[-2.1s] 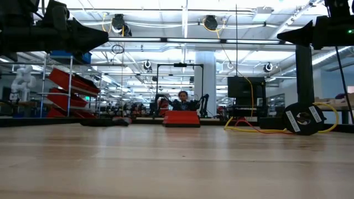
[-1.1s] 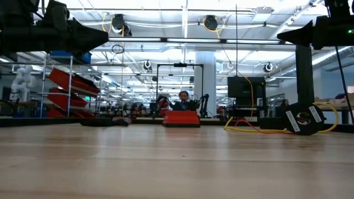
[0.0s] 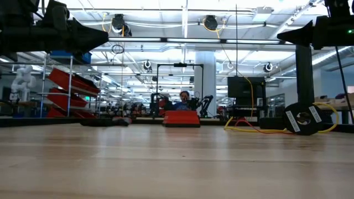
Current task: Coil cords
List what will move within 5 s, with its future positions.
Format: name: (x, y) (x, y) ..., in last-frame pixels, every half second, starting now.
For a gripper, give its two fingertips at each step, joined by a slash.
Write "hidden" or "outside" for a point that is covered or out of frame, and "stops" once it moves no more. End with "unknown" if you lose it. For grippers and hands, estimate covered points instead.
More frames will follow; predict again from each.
robot's right gripper: (278, 36)/(278, 36) (278, 36)/(278, 36) (278, 36)/(278, 36) (278, 36)/(278, 36) (278, 36)/(278, 36) (278, 36)/(278, 36) (278, 36)/(278, 36) (278, 36)/(278, 36) (279, 30)/(280, 31) outside outside

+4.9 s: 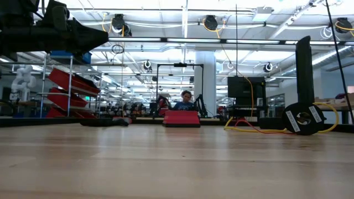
robot's left gripper: (110, 40)/(109, 37) (110, 40)/(109, 37) (110, 40)/(109, 37) (110, 40)/(109, 37) (110, 40)/(109, 37) (109, 40)/(109, 36) (109, 35)/(107, 30) outside outside (167, 76)/(165, 74) (147, 103)/(144, 101)
robot's right gripper: outside outside (254, 48)/(253, 49) (201, 8)/(202, 8) outside outside (245, 18)/(245, 18) (248, 73)/(248, 73) outside outside outside

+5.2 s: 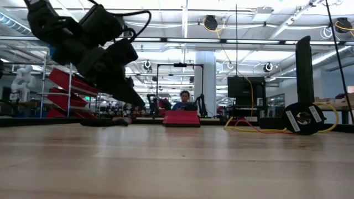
robot's left gripper: (143, 105)/(139, 102) (162, 18)/(158, 10) outside outside stops
robot's right gripper: outside (274, 24)/(273, 24) (303, 71)/(302, 71) (313, 86)/(313, 85) (289, 83)/(289, 83) (290, 105)/(290, 105) (288, 104)/(289, 104) (278, 94)/(279, 94) (286, 103)/(287, 102) (298, 120)/(301, 117) (298, 114)/(302, 111)

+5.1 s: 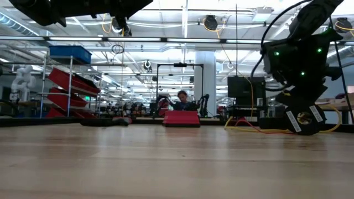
black spool of yellow cord: (306, 117) (306, 117) (307, 117) (310, 117) (307, 115) (298, 105) (276, 94) (243, 75) (209, 55) (197, 24) (192, 7)
black spool of red wire: (305, 118) (305, 118) (305, 118) (305, 118) (309, 118) (325, 118) stops
yellow cord: (286, 125) (286, 125) (287, 125) (289, 126) (283, 126) (268, 127) (261, 125) (240, 118) (220, 111) (211, 105) (207, 101)
red wire: (262, 129) (262, 129) (262, 129) (262, 129) (264, 129) (276, 131) (277, 131) (272, 130) (267, 129) stops
robot's left gripper: outside outside outside outside outside outside outside outside (153, 3)/outside (164, 39)/(164, 35) (176, 52)/(178, 48)
robot's right gripper: (302, 111)/(307, 108) (306, 114)/(312, 109) (305, 116)/(312, 110) (314, 118)/(316, 116) (316, 117)/(316, 117) (318, 106)/(318, 106) (284, 91)/(284, 91) (252, 77)/(252, 77) (219, 57)/(219, 57) (204, 27)/(204, 27) (202, 13)/(202, 13)

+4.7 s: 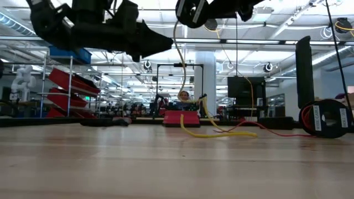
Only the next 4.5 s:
black spool of yellow cord: (192, 11) (191, 4) (191, 3) (191, 1) (193, 4) (193, 13) (189, 30) (191, 48) (198, 65) (207, 77)
yellow cord: (207, 103) (207, 99) (208, 98) (209, 96) (209, 97) (211, 99) (214, 102) (215, 104) stops
robot's left gripper: (171, 46)/(172, 42) (179, 60)/(180, 56) (184, 52)/(185, 47) (189, 59)/(192, 56) (187, 65)/(190, 62) (189, 63)/(189, 62) (206, 58)/(206, 58) (207, 56)/(207, 56) (208, 56)/(208, 56) (204, 60)/(204, 60)
robot's right gripper: (202, 16)/(202, 16) (201, 9)/(201, 9) (201, 8)/(201, 8) (201, 5)/(201, 5) (203, 11)/(203, 11) (205, 14)/(205, 14) (198, 41)/(198, 41) (197, 52)/(197, 52) (206, 68)/(206, 68) (217, 78)/(217, 78)

